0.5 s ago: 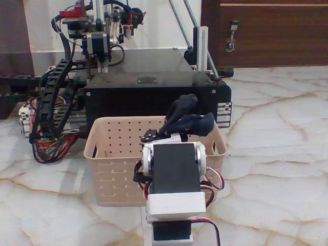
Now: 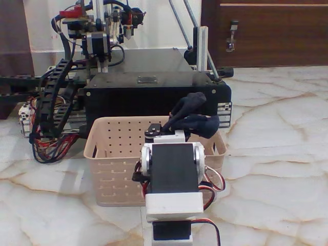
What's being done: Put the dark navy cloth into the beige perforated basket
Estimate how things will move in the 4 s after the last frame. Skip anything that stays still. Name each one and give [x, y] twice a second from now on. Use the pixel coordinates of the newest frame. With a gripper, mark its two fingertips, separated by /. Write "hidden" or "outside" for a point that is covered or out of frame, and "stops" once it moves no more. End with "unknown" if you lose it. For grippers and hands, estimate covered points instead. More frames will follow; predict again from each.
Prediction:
dark navy cloth: [193, 117] [187, 96] [181, 76] [177, 67] [177, 85] [167, 129] [160, 155] stops
robot gripper: [167, 125]/[174, 126] [165, 99]/[172, 101] [163, 72]/[170, 77] [161, 58]/[168, 64] [162, 75]/[169, 80] [157, 91]/[171, 98] [158, 93]/[173, 99] [166, 87]/[176, 89] [172, 86]/[178, 85]

